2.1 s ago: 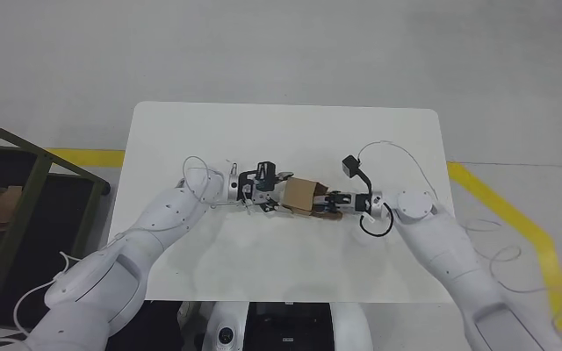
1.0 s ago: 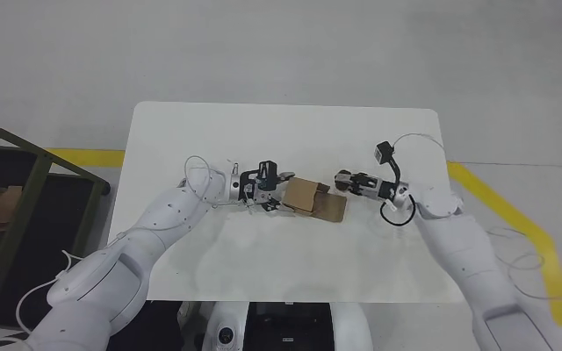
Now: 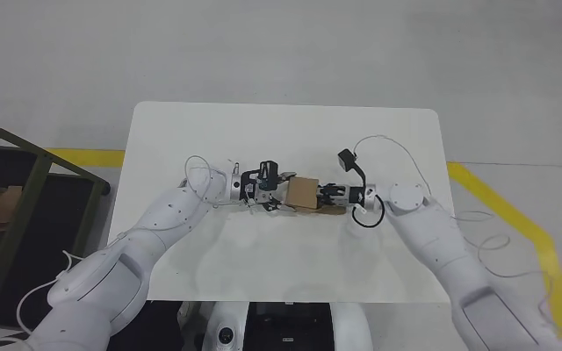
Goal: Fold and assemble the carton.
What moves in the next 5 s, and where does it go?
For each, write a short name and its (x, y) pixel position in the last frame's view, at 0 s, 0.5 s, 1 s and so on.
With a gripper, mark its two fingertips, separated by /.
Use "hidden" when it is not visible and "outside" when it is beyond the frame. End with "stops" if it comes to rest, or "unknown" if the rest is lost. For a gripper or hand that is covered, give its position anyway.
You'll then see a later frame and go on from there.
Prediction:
robot's right gripper: (306, 192)/(306, 192) (335, 182)/(335, 183) (330, 207)/(331, 207) (316, 200)/(316, 200) (312, 200)/(313, 200) (332, 193)/(332, 193) (362, 188)/(362, 188) (337, 199)/(337, 200) (330, 199)/(331, 201) (330, 193)/(332, 197) (327, 194)/(327, 198)

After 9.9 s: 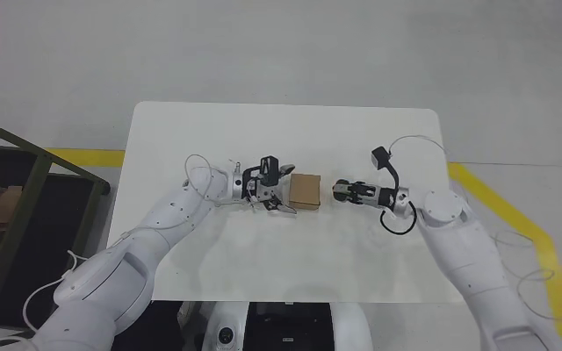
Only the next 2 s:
robot's left gripper: (294, 167)/(295, 214) (283, 152)/(288, 203) (236, 121)/(255, 164) (197, 104)/(224, 144) (178, 99)/(207, 139)
robot's right gripper: (332, 187)/(332, 187) (340, 173)/(343, 179) (376, 145)/(379, 142) (418, 122)/(430, 118) (417, 121)/(433, 119)

